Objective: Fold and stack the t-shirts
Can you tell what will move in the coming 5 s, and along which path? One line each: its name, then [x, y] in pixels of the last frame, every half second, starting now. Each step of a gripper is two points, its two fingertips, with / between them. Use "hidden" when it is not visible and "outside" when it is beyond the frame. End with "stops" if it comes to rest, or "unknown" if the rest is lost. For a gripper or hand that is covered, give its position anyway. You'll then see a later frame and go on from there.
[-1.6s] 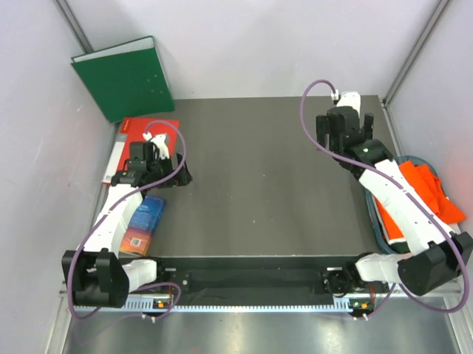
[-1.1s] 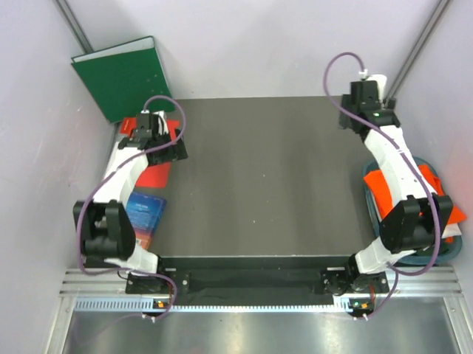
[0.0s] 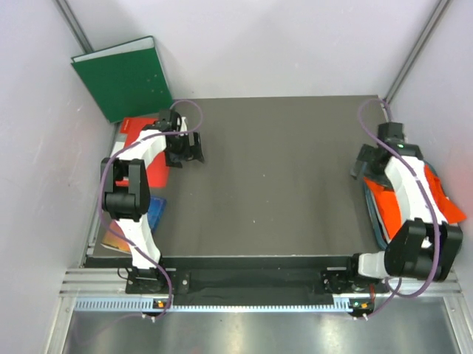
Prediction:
orange t-shirt: [412, 199] [412, 199] [412, 199] [410, 195] [400, 186] [367, 182] [332, 178] [307, 176] stops
robot's right gripper: [358, 179]/[384, 188] [352, 170]/[378, 175] [362, 177]/[389, 181] [375, 181]/[376, 181] [392, 153]/[392, 153] [314, 145]/[314, 145] [279, 165]/[284, 163] [322, 169]/[328, 169] [327, 176]/[335, 175] [323, 174]/[346, 172] [327, 177]/[327, 177]

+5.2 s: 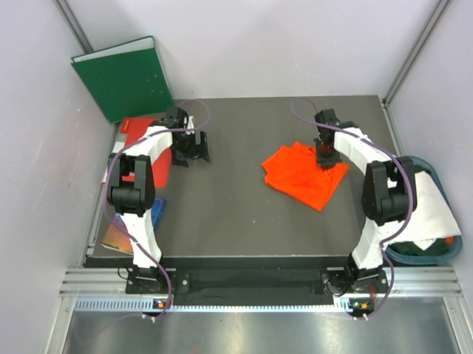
orange t-shirt: [306, 174] [301, 175] [296, 176] [296, 176] [296, 176] [296, 176] [297, 167] [301, 151] [304, 119] [298, 144] [292, 169]
robot's left gripper: [189, 165]/[210, 161] [188, 162]/[209, 159] [188, 162]/[209, 158] [189, 163]/[210, 159] [189, 163]/[210, 159] [188, 162]/[210, 158] [189, 160]/[211, 157] [197, 158]/[218, 156] [203, 158]/[224, 156] [204, 157]/[225, 156] [191, 150]/[214, 149]
robot's right gripper: [325, 168]/[325, 168] [268, 170]/[271, 169] [277, 175]/[295, 170] [307, 171]/[324, 169] [309, 161]/[326, 159] [312, 160]/[312, 160] [313, 135]/[314, 135] [315, 104]/[315, 104] [342, 53]/[342, 53] [346, 36]/[346, 36] [241, 145]/[241, 145]

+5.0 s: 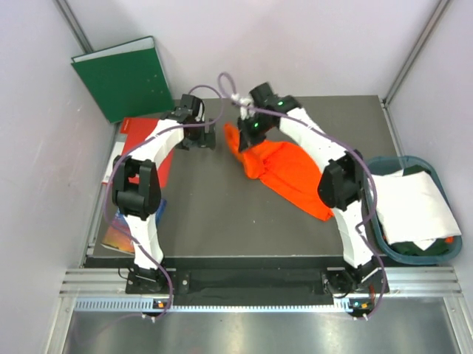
orange t-shirt: [291, 171] [285, 175] [279, 178] [276, 180] [262, 174] [250, 169] stops
robot's left gripper: [189, 148]/[212, 148] [190, 142]/[214, 141] [208, 163]/[227, 161] [213, 172]/[227, 169] [222, 165]/[222, 165] [183, 123]/[194, 108] [191, 154]/[205, 142] [188, 167]/[200, 158] [190, 176]/[200, 168] [198, 173]/[198, 173] [194, 129]/[194, 129]
robot's right gripper: [239, 152]/[239, 152] [239, 153]/[248, 148] [263, 147]/[273, 145] [271, 147]/[282, 146] [274, 148]/[285, 146] [278, 168]/[289, 167] [278, 164]/[288, 164] [277, 163]/[288, 163] [277, 164]/[288, 163] [277, 164]/[288, 163] [292, 166]/[308, 169]

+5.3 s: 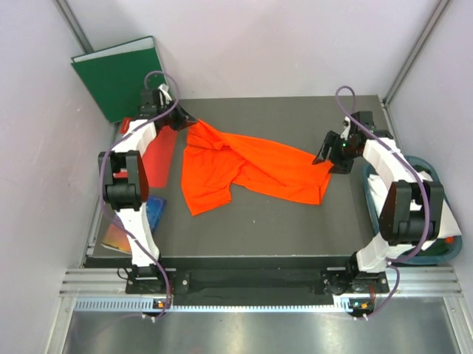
robot's left gripper: [197, 120]/[197, 120] [200, 108]/[200, 108] [201, 100]/[201, 100] [201, 101]/[201, 101] [201, 102]/[201, 102] [200, 108]/[200, 108] [193, 106]/[193, 106] [194, 112]/[194, 112] [196, 114]/[196, 114] stops
robot's right gripper: [314, 164]/[328, 171] [286, 166]/[301, 168] [277, 175]/[292, 169] [280, 178]/[291, 172] [284, 178]/[284, 178] [292, 156]/[292, 156] [302, 144]/[302, 144] [308, 129]/[318, 126] [306, 135]/[330, 140] [286, 140]/[311, 139] [293, 154]/[302, 152]

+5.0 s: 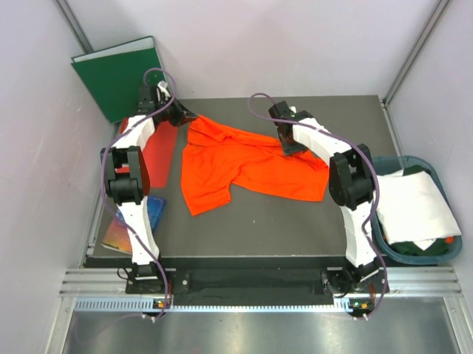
orange t-shirt: [248, 163] [248, 163] [248, 163] [249, 162] [250, 159] [247, 146] [244, 122] [242, 161] [240, 199] [246, 179] [251, 164]
robot's left gripper: [197, 116]/[197, 116] [197, 116]/[197, 116] [197, 117]/[197, 117] [197, 118]/[197, 118] [195, 112]/[195, 112] [182, 86]/[182, 86] [153, 68]/[153, 68] [124, 103]/[124, 103] [157, 105]/[157, 105] [186, 108]/[186, 108] [192, 107]/[192, 107]
robot's right gripper: [294, 154]/[302, 152] [294, 155]/[303, 152] [292, 152]/[301, 150] [300, 148]/[301, 148] [313, 128]/[313, 128] [322, 103]/[322, 103] [360, 85]/[360, 85] [413, 121]/[413, 121] [355, 145]/[355, 145] [326, 133]/[326, 133] [318, 108]/[318, 108]

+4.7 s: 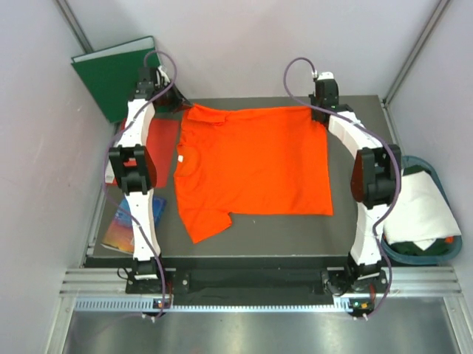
orange t-shirt: [251, 165] [251, 164] [252, 177] [253, 177] [253, 178] stops
robot's left gripper: [192, 105]/[192, 105] [190, 110]/[190, 110] [191, 125]/[191, 125] [192, 139]/[192, 139] [191, 139]/[191, 139] [193, 141]/[193, 141] [195, 170]/[195, 170] [184, 187]/[199, 169] [180, 168]/[198, 154] [178, 162]/[194, 153] [189, 156]/[189, 156]
robot's right gripper: [319, 114]/[320, 114] [319, 114]/[319, 114] [328, 144]/[328, 144] [330, 135]/[330, 135] [328, 129]/[328, 129] [326, 154]/[331, 152] [314, 163]/[337, 157] [307, 152]/[331, 147] [310, 143]/[334, 143] [306, 146]/[329, 147] [308, 151]/[332, 153]

